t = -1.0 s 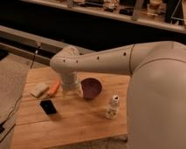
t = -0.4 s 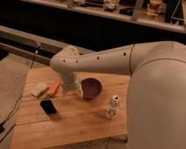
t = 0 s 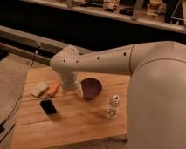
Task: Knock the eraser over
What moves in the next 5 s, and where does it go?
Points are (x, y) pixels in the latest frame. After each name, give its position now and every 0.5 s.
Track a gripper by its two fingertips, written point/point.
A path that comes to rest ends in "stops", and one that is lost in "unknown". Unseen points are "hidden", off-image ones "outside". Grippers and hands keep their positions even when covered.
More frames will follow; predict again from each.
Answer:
black rectangular whiteboard eraser: (48, 107) (48, 107) (48, 107) (48, 107) (48, 107) (48, 107) (48, 107) (48, 107) (48, 107) (49, 114) (49, 125)
robot's right gripper: (64, 98)/(83, 96) (64, 98)/(83, 96) (64, 98)/(83, 96) (64, 98)/(83, 96) (64, 98)/(83, 96) (61, 96)/(79, 92) (53, 96)/(71, 91) (51, 98)/(70, 93) (49, 97)/(67, 94) (48, 104)/(67, 101) (51, 108)/(71, 104)

